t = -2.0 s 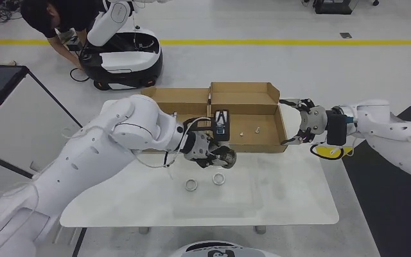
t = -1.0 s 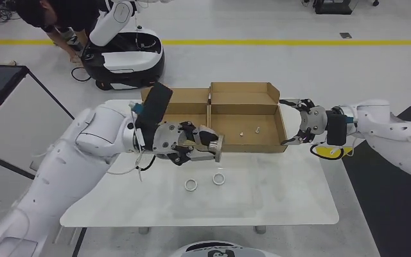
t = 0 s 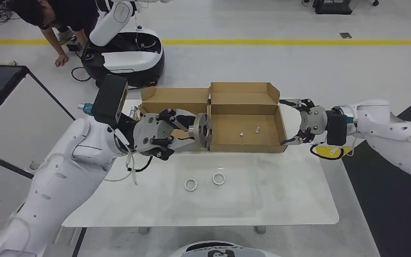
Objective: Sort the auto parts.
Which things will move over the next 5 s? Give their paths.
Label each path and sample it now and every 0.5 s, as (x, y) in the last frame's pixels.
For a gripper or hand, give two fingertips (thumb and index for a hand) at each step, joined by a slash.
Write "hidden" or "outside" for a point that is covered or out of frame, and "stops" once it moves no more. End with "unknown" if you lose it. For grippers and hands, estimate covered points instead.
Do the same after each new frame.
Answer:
metal flange: (201, 130) (200, 131) (194, 134) (185, 135) (195, 130) (159, 125) (173, 128) (172, 128) (186, 105) (197, 75) (190, 47)
hand on the left: (67, 59)/(63, 65) (67, 59)/(63, 65) (67, 59)/(63, 65) (67, 59)/(63, 65) (67, 59)/(63, 65) (67, 59)/(63, 65) (67, 59)/(63, 65) (65, 59)/(62, 65) (67, 41)/(65, 46) (71, 34)/(69, 39) (69, 37)/(67, 42)
hand on the right: outside outside outside outside outside outside outside outside (73, 35)/(76, 40) (76, 43)/(80, 48) (74, 44)/(79, 49)
robot's left gripper: (203, 124)/(201, 136) (203, 124)/(201, 136) (198, 128)/(196, 141) (187, 128)/(183, 143) (197, 123)/(195, 137) (164, 117)/(160, 133) (177, 121)/(174, 135) (176, 121)/(172, 136) (183, 102)/(181, 114) (197, 73)/(199, 80) (187, 47)/(191, 52)

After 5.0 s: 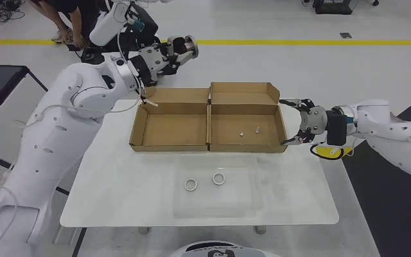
metal flange: (190, 47) (184, 76) (187, 86) (190, 98) (188, 115) (188, 124) (188, 128) stops
hand on the left: (69, 37)/(67, 42) (72, 44)/(70, 49) (72, 44)/(70, 49) (72, 44)/(70, 49) (70, 44)/(68, 49) (65, 48)/(63, 52) (81, 64)/(81, 68) (85, 67)/(85, 72) (74, 45)/(72, 50) (71, 30)/(69, 35) (70, 19)/(68, 24)
hand on the right: (74, 44)/(79, 49) (75, 45)/(79, 49) (75, 45)/(79, 49) (75, 43)/(78, 47) (76, 38)/(79, 44) (83, 47)/(88, 52) (82, 47)/(88, 51) (82, 47)/(87, 51) (82, 47)/(87, 51) (83, 44)/(87, 48) (84, 40)/(87, 44)
robot's left gripper: (187, 47)/(191, 52) (180, 76)/(184, 80) (183, 88)/(186, 93) (187, 96)/(189, 100) (185, 114)/(187, 117) (185, 123)/(187, 126) (185, 127)/(187, 130) (183, 127)/(186, 132) (178, 110)/(192, 135) (182, 98)/(195, 125) (188, 101)/(200, 130)

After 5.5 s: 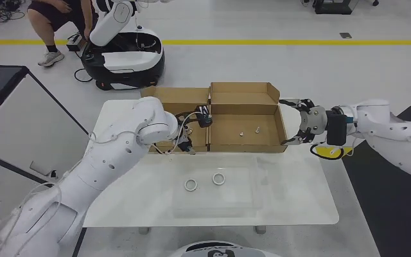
hand on the right: (85, 36)/(87, 40) (78, 50)/(82, 55) (79, 49)/(83, 54) (79, 49)/(83, 53) (79, 50)/(83, 54) (81, 48)/(84, 52) (80, 49)/(83, 53) (81, 48)/(84, 52) (79, 48)/(83, 53) (78, 47)/(82, 52) (77, 46)/(81, 51)
robot's left gripper: (183, 121)/(194, 155) (185, 143)/(191, 182) (190, 152)/(193, 192) (190, 157)/(191, 196) (190, 163)/(190, 193) (192, 165)/(191, 189) (192, 169)/(191, 188) (191, 171)/(190, 188) (190, 174)/(189, 188) (191, 174)/(190, 186) (191, 179)/(191, 180)

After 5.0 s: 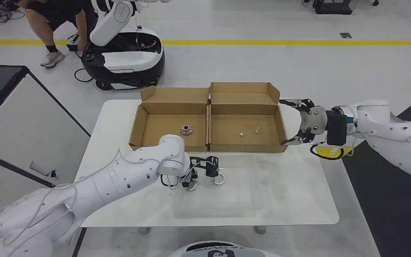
white ring: (190, 185) (198, 167) (208, 146) (210, 126) (200, 110) (184, 105) (165, 111) (155, 115) (148, 119) (129, 115) (115, 112)
hand on the right: (77, 46)/(81, 51) (77, 40)/(81, 45) (83, 36)/(85, 42) (80, 34)/(84, 39) (65, 34)/(73, 38) outside outside outside outside outside outside
robot's left gripper: (191, 179)/(191, 180) (196, 171)/(196, 171) (212, 145)/(212, 145) (209, 119)/(209, 120) (200, 104)/(200, 105) (188, 97)/(188, 98) (174, 106)/(174, 107) (133, 89)/(133, 90) (146, 105)/(146, 106) (130, 98)/(129, 99) (125, 98)/(124, 99)

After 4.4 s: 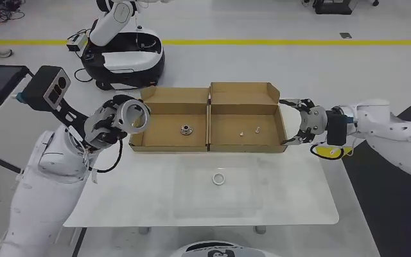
white ring: (134, 116) (110, 111) (134, 116) (116, 118) (123, 112) (153, 99) (173, 92) (192, 84) (189, 101) (183, 112) (174, 117)
robot's left gripper: (141, 103)/(141, 104) (119, 96)/(119, 97) (143, 103)/(142, 104) (125, 103)/(124, 104) (133, 101)/(132, 102) (154, 80)/(154, 81) (181, 67)/(182, 67) (189, 80)/(189, 80) (189, 97)/(189, 97) (181, 109)/(181, 109) (172, 112)/(172, 112)

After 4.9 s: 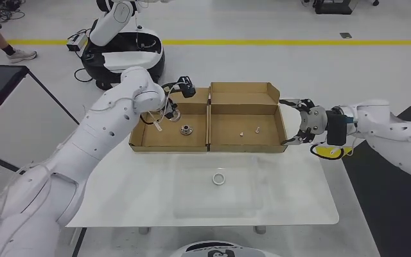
white ring: (174, 115) (173, 124) (172, 127) (171, 129) (171, 130) (171, 130) (171, 130) (171, 130) hidden (171, 130) hidden
robot's left gripper: (172, 111)/(172, 112) (172, 120)/(173, 120) (171, 124)/(171, 125) (170, 126)/(170, 126) (169, 126)/(169, 126) (165, 116)/(173, 133) (165, 97)/(176, 125) (179, 105)/(186, 136) (189, 129)/(193, 167) (195, 139)/(193, 180) (209, 143)/(205, 183)

